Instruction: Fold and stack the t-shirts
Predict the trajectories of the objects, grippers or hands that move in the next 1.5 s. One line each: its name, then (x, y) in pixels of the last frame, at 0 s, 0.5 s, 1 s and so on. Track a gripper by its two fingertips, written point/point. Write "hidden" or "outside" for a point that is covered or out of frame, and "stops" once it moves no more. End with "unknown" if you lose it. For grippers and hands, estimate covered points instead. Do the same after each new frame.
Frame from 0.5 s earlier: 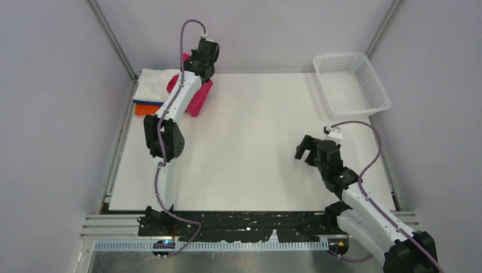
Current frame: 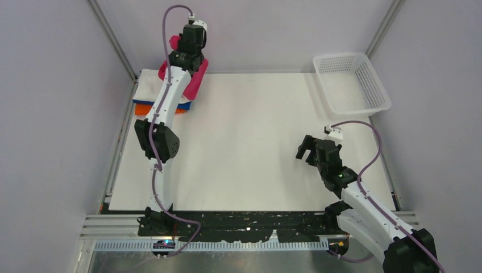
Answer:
folded magenta t-shirt: (185, 70) (174, 75) (172, 79) (172, 81)
robot's left gripper: (179, 54)/(179, 54) (164, 60)/(165, 60) (139, 58)/(161, 61) (144, 66)/(169, 59)

